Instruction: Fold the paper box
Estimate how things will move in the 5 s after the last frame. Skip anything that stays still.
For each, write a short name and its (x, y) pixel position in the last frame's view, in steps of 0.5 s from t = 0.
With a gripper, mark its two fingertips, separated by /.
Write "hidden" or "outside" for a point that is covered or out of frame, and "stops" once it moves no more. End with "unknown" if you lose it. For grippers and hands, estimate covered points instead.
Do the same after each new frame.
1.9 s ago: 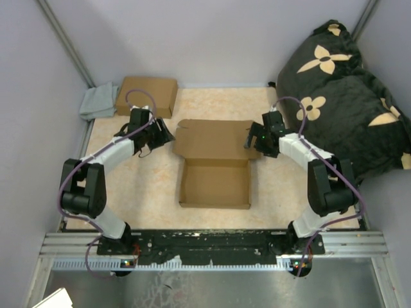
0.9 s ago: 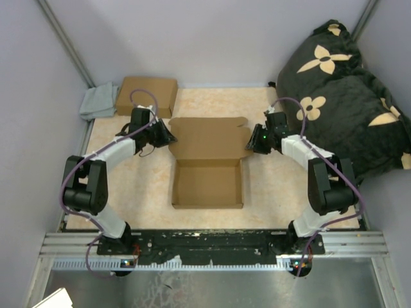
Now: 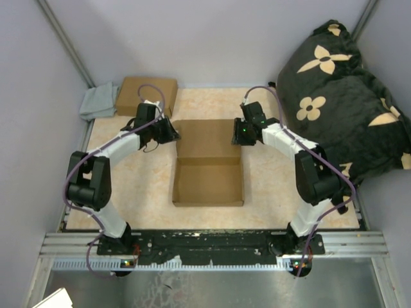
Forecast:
brown cardboard box: (209, 163) (207, 162) (210, 166) (213, 165) (208, 164) (202, 161) (201, 158) (201, 158) (207, 146) (207, 137) (211, 140)
robot's left gripper: (178, 138)/(180, 137) (182, 136)/(184, 135) (175, 139)/(178, 139) (176, 132)/(179, 132) (177, 134)/(177, 134) (174, 125)/(174, 125) (173, 117)/(173, 117) (173, 117)/(173, 117) (172, 113)/(177, 114) (160, 104)/(172, 106) (170, 116)/(179, 118)
robot's right gripper: (232, 143)/(239, 144) (232, 147)/(239, 147) (239, 146)/(240, 146) (242, 138)/(242, 138) (238, 142)/(245, 142) (239, 137)/(248, 136) (237, 133)/(244, 132) (241, 143)/(241, 142) (246, 127)/(246, 127) (246, 118)/(246, 118) (246, 119)/(246, 119)

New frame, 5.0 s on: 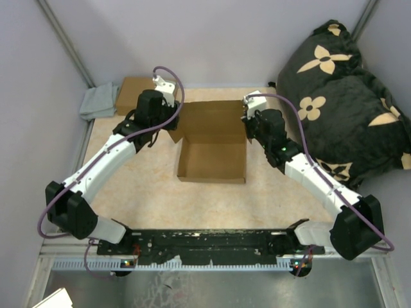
brown cardboard box: (211, 140) (210, 142) (207, 143) (207, 142) (207, 141) (210, 135) (211, 139) (213, 142) (214, 142) (214, 143) (215, 152)
robot's left gripper: (170, 116)/(178, 118) (170, 121)/(170, 121) (173, 121)/(173, 121) (174, 121)/(174, 121) (175, 121)/(175, 121) (177, 117)/(177, 117) (180, 120)/(180, 120) (181, 128)/(181, 128) (184, 127)/(184, 127) (184, 126)/(184, 126) (182, 145)/(184, 145)
robot's right gripper: (246, 119)/(246, 119) (245, 121)/(246, 120) (241, 123)/(247, 121) (244, 131)/(246, 131) (241, 130)/(242, 130) (241, 122)/(243, 122) (242, 125)/(244, 125) (243, 133)/(245, 133) (245, 131)/(246, 131) (245, 131)/(247, 131) (244, 153)/(250, 152)

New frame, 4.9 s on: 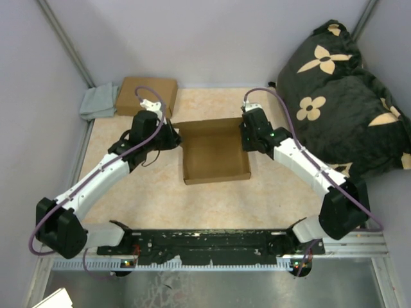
brown cardboard box: (215, 151) (215, 156) (215, 159) (216, 161) (216, 160) (214, 156) (210, 149) stops
robot's left gripper: (181, 139)/(183, 139) (178, 161)/(183, 161) (171, 170)/(176, 169) (172, 164)/(179, 163) (178, 159)/(185, 158) (182, 157)/(188, 156) (179, 148)/(185, 147) (169, 148)/(181, 146) (168, 167)/(180, 166) (170, 167)/(181, 167) (174, 170)/(185, 169)
robot's right gripper: (244, 145)/(248, 144) (246, 169)/(255, 167) (246, 180)/(256, 179) (241, 167)/(255, 167) (240, 158)/(253, 159) (236, 156)/(248, 157) (228, 146)/(240, 146) (232, 143)/(250, 144) (238, 168)/(256, 168) (234, 167)/(252, 166) (228, 167)/(244, 165)

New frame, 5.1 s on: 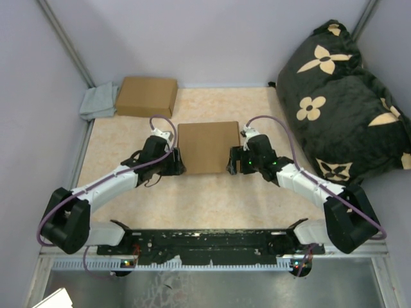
robot's left gripper: (175, 170)/(186, 169) (179, 170)/(188, 170) (176, 166)/(187, 166) (177, 169)/(189, 169) (176, 168)/(189, 168) (171, 167)/(189, 166) (174, 167)/(191, 166) (178, 171)/(194, 172) stops
robot's right gripper: (227, 168)/(243, 165) (226, 167)/(242, 165) (232, 164)/(250, 161) (229, 167)/(247, 164) (227, 166)/(244, 162) (231, 163)/(251, 159) (227, 165)/(247, 161) (223, 168)/(241, 163) (224, 169)/(243, 164) stops

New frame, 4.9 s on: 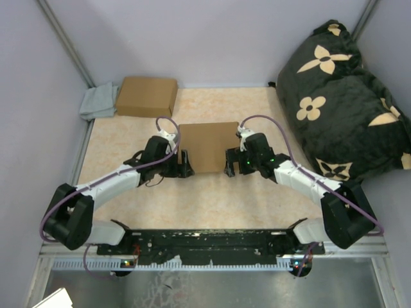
robot's left gripper: (179, 172)/(194, 173) (183, 175)/(187, 175) (177, 173)/(184, 173) (176, 172)/(183, 172) (178, 168)/(185, 168) stops

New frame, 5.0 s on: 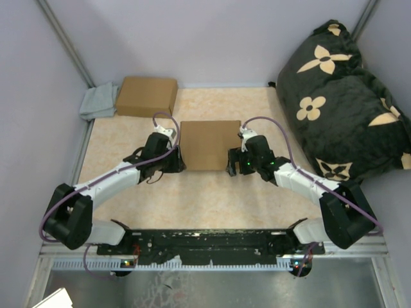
robot's right gripper: (227, 169)/(244, 165) (226, 169)/(243, 165) (226, 168)/(243, 164) (226, 168)/(241, 164) (228, 170)/(243, 167) (231, 166)/(247, 162) (230, 167)/(246, 164) (229, 164)/(245, 161) (227, 158)/(243, 155) stops

